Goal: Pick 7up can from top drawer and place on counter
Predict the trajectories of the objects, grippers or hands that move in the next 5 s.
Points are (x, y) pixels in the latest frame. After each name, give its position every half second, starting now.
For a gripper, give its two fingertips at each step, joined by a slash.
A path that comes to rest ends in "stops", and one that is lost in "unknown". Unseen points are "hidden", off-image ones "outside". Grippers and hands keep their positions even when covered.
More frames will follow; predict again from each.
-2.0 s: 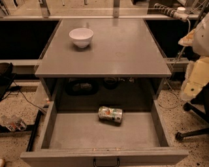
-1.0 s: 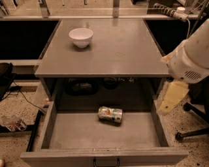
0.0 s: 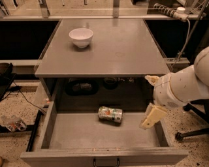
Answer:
7up can: (110, 114) (110, 114) (110, 114) (110, 114) (110, 114) (110, 114) (109, 114) (107, 114) (105, 114) (107, 113) (108, 112)
robot gripper with yellow fingers: (142, 127)/(146, 77) (139, 128)/(141, 79) (127, 129)/(130, 85) (118, 131)/(121, 90) (113, 133)/(117, 94) (108, 135)/(113, 98) (107, 134)/(113, 102) (106, 133)/(111, 107) (105, 130)/(109, 108) (108, 127)/(111, 107) (110, 124)/(113, 106)

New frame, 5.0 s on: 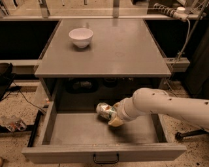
7up can: (108, 112) (112, 104) (118, 95) (121, 79) (119, 61) (119, 56) (121, 45) (120, 31) (122, 28) (125, 35) (125, 42)
robot gripper with yellow fingers: (110, 124)/(113, 106) (115, 117)/(118, 97) (121, 109)/(125, 87) (124, 93)/(128, 70) (123, 75)/(127, 51) (123, 70)/(127, 47) (125, 60)/(129, 35) (124, 45)/(128, 21) (126, 41)/(130, 19) (128, 47)/(132, 27) (128, 54)/(132, 34)

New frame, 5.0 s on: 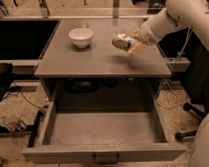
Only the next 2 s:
7up can: (125, 42) (124, 44) (124, 45) (125, 48) (129, 54)
robot gripper with yellow fingers: (128, 54)/(132, 34) (128, 55)/(131, 36) (127, 57)/(131, 37) (128, 60)/(131, 37) (130, 67)/(132, 32)

